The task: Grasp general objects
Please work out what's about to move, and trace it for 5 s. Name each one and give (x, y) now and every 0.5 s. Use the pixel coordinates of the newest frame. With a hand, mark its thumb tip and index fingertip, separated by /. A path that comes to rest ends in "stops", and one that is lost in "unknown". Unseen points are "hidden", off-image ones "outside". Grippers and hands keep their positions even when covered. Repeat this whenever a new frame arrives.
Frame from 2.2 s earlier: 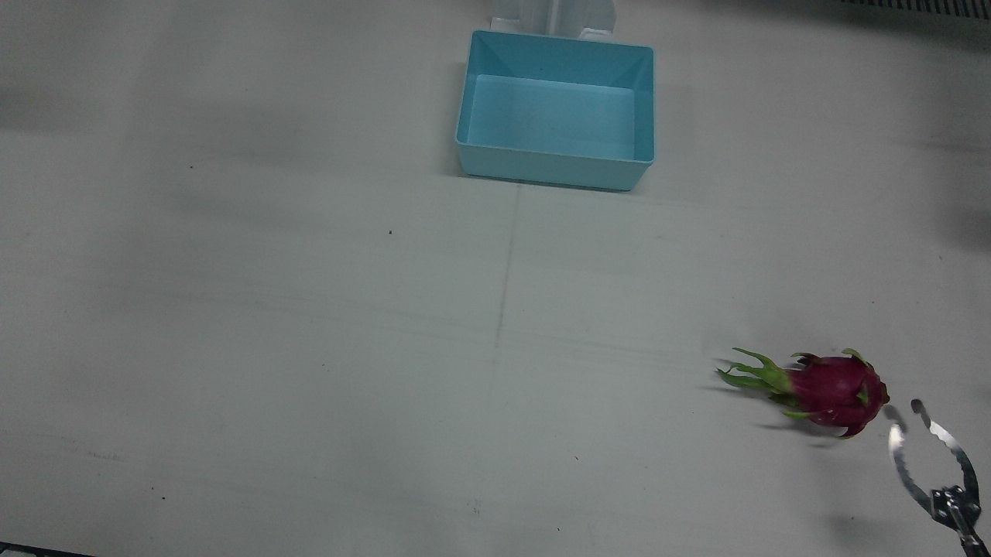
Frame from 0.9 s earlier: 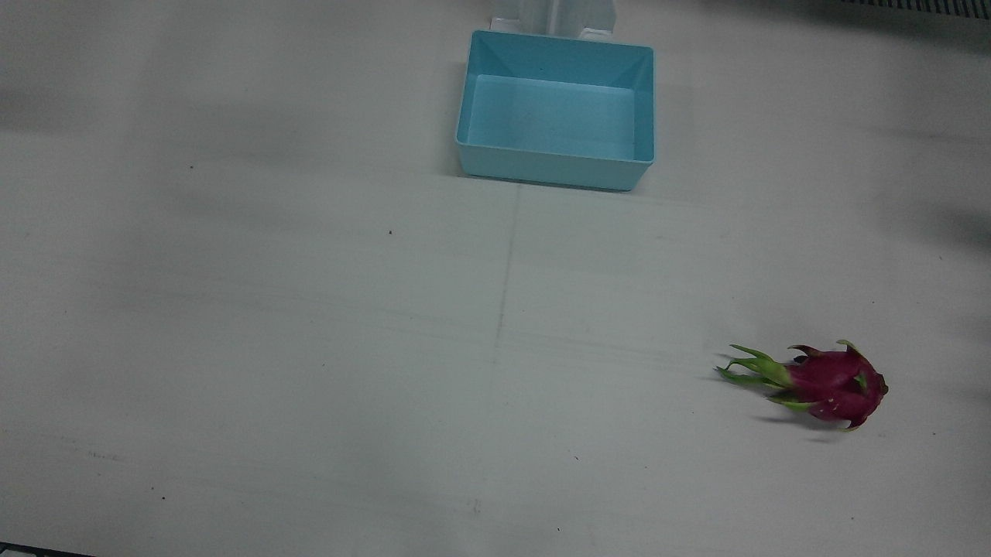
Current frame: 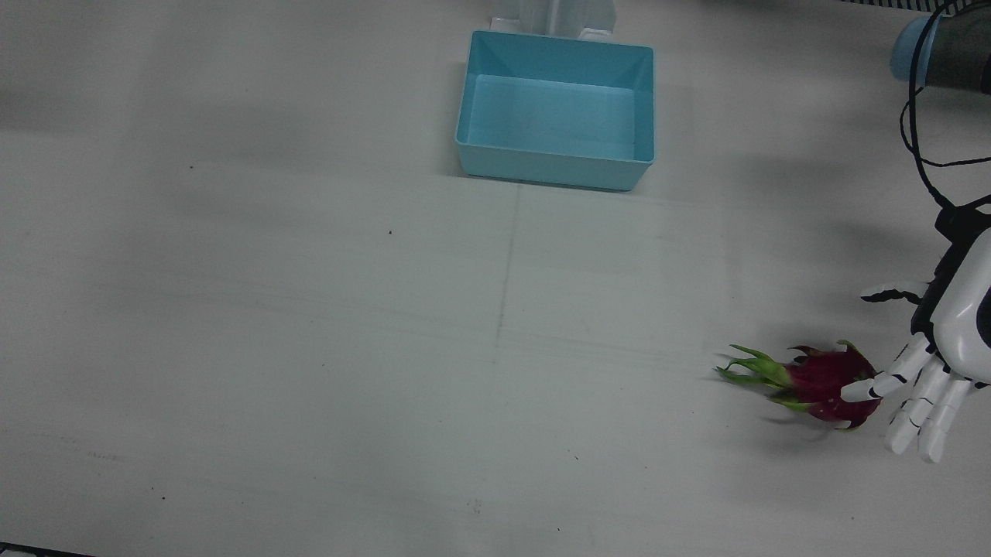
pink dragon fruit: (821, 384) (821, 384) (821, 384) (823, 385) (827, 388) (830, 390) (827, 391) (832, 388) (838, 385) (864, 376) (951, 354)
white five-fingered robot hand: (864, 296)/(845, 395) (850, 310)/(830, 414) (836, 325)/(814, 434) (825, 334)/(807, 447) (817, 339)/(808, 456) (809, 344)/(808, 459) (804, 344)/(805, 431) (806, 341)/(812, 425) (809, 339)/(819, 421) (832, 331)/(848, 413) (914, 307)/(945, 394)

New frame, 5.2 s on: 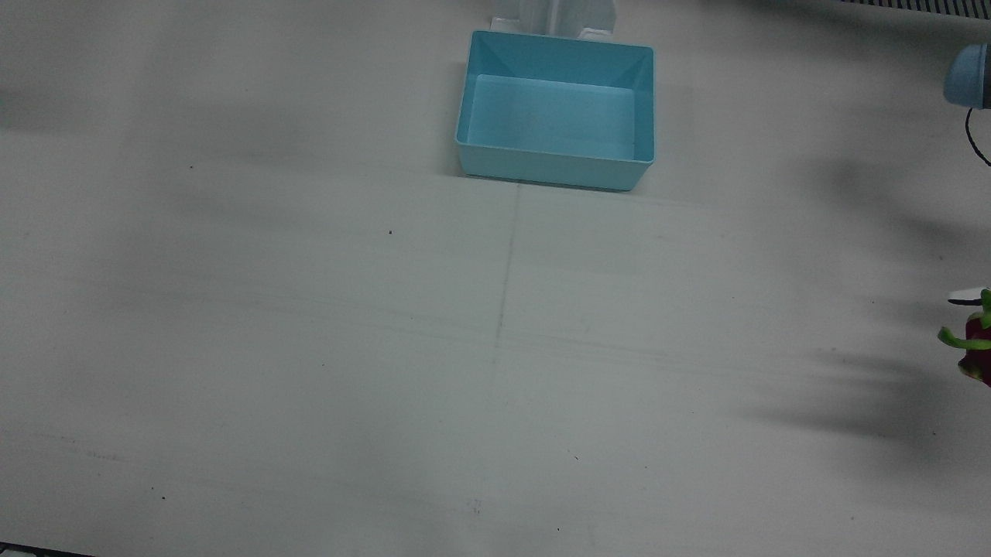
pink dragon fruit: (989, 344) (943, 280) (885, 217) (801, 156) (717, 95) (677, 62) (664, 46) (650, 30) (642, 26) (638, 29) (625, 44)
white five-fingered robot hand: (951, 296)/(988, 385) (907, 233)/(931, 313) (853, 173)/(864, 241) (776, 122)/(775, 174) (698, 70)/(687, 106) (661, 41)/(645, 68) (648, 25)/(632, 49) (635, 9)/(619, 30) (630, 4)/(611, 27) (628, 3)/(605, 30) (632, 2)/(602, 24)

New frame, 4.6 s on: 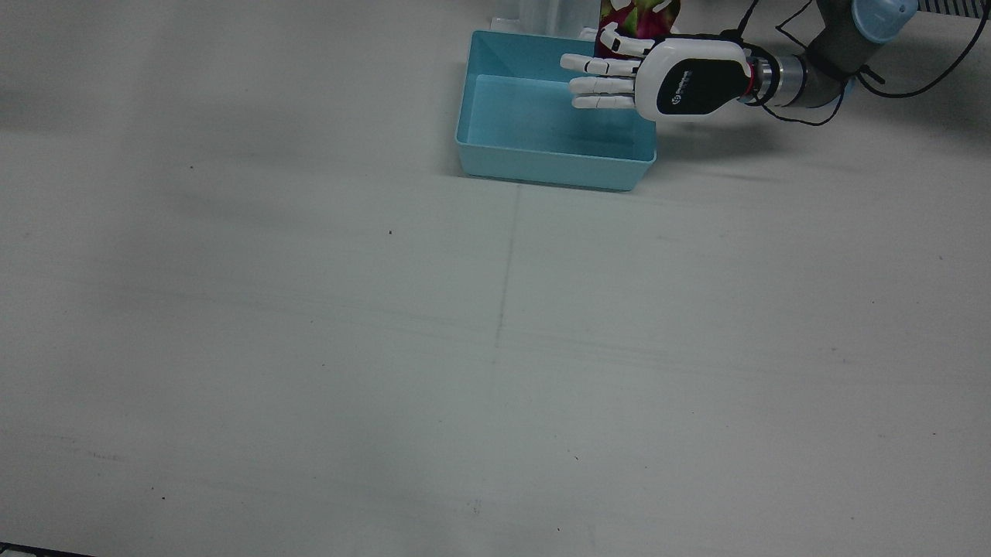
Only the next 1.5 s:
pink dragon fruit: (636, 29) (622, 48) (607, 67) (593, 84)
white five-fingered robot hand: (627, 3)/(604, 31) (634, 2)/(601, 21) (641, 1)/(599, 12) (647, 0)/(596, 3)

